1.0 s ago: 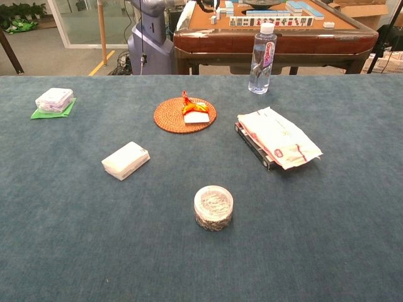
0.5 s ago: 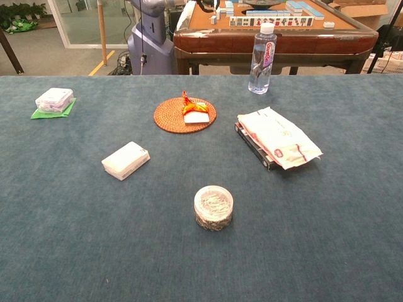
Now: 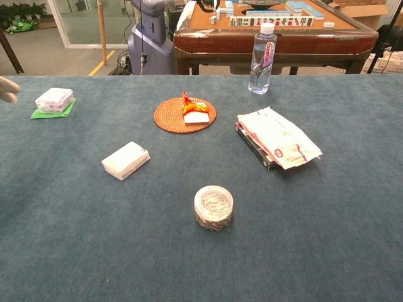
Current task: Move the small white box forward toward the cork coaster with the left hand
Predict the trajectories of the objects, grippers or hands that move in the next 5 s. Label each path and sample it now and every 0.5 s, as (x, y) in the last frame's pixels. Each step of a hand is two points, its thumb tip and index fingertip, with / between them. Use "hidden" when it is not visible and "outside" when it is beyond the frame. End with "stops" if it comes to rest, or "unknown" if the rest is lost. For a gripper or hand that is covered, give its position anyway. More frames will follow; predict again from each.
small white tissue pack: (126, 160) (126, 160) (126, 160) (126, 160) (128, 160) (132, 159) (135, 159) (137, 159) (137, 159) (148, 163) (161, 171)
left robot hand: (0, 169)/(20, 88) (45, 162)/(83, 88) (76, 160)/(110, 92) (96, 164)/(128, 100) (112, 164)/(142, 104) (120, 161)/(152, 102) (123, 154)/(154, 94) (122, 150)/(151, 92) (127, 149)/(155, 95) (142, 154)/(171, 99) (153, 158)/(184, 101)

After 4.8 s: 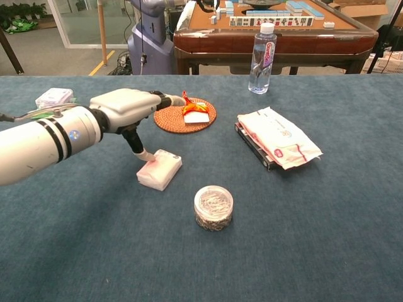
small white tissue pack: (159, 170) (164, 172) (164, 172) (164, 172) (164, 172) (177, 167) (181, 166) (187, 164) (190, 163) stops
left robot hand: (156, 159)/(186, 103) (149, 157)/(181, 99) (133, 169)/(169, 108) (135, 181)/(174, 119) (150, 181)/(188, 123) (171, 172)/(211, 113) (178, 171)/(218, 113) (190, 166)/(229, 108) (182, 154)/(219, 90) (87, 151)/(126, 80) outside

